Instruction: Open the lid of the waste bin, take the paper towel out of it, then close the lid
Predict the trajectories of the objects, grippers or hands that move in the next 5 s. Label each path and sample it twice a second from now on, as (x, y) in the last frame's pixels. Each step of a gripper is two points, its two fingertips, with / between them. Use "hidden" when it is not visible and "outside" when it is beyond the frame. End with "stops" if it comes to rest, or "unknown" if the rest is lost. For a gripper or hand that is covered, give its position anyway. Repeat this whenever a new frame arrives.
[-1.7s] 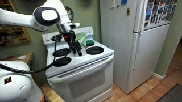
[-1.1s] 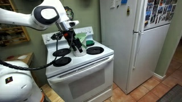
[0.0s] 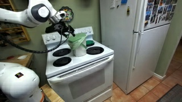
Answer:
gripper: (74, 36)/(67, 37) (70, 33)/(63, 36) (66, 36)/(59, 39) (68, 35)/(61, 39) (69, 36)/(63, 41) (70, 36)/(66, 42) (71, 36)/(66, 41) (71, 36)/(67, 42) (72, 36)/(67, 42) (72, 36)/(68, 42) (72, 34)/(68, 40)

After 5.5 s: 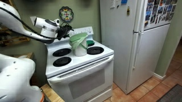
green bin lid: (78, 37) (78, 37) (78, 37) (78, 37) (78, 37) (79, 36) (80, 36) (80, 35) (81, 34) (81, 32) (82, 31)
gripper: (73, 31)/(69, 37) (72, 33)/(68, 38) (71, 35)/(67, 41) (72, 36)/(68, 42) (73, 36)/(69, 42) (73, 35)/(70, 41) (74, 33)/(70, 39) (74, 31)/(71, 37) (74, 29)/(71, 35) (76, 26)/(72, 32) (76, 24)/(72, 30)

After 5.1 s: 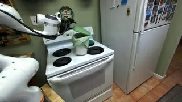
green bin lid: (82, 31) (82, 30) (81, 28) (80, 27) (81, 26) stops
gripper: (76, 24)/(72, 29) (76, 21)/(73, 27) (77, 19)/(73, 24) (78, 17)/(75, 23) (80, 14)/(77, 20) (82, 12)/(79, 18) (80, 12)/(77, 18) (78, 14)/(75, 19) (77, 14)/(73, 18) (72, 17)/(67, 19) (71, 20)/(65, 21)

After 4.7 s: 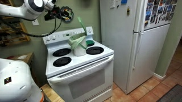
white paper towel: hidden hidden hidden hidden hidden hidden hidden (76, 35) (70, 31) (63, 35) (62, 42)
gripper: (71, 19)/(65, 20) (71, 20)/(65, 22) (73, 32)/(69, 32) (78, 37)/(75, 36) (79, 40)/(76, 38) (78, 41)/(77, 40) (78, 41)/(78, 41) (77, 35)/(77, 35) (67, 23)/(67, 23) (60, 26)/(59, 26) (63, 36)/(63, 36)

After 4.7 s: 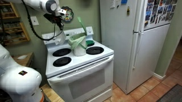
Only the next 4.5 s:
white paper towel: (61, 38) (63, 44) (65, 49) (67, 54) stops
gripper: (61, 30)/(61, 30) (63, 37)/(63, 37) (65, 38)/(64, 37) (67, 33)/(63, 31) (67, 32)/(63, 30) (68, 27)/(61, 26) (69, 24)/(62, 23) (72, 14)/(65, 17) (79, 14)/(72, 17) (80, 17)/(73, 19)

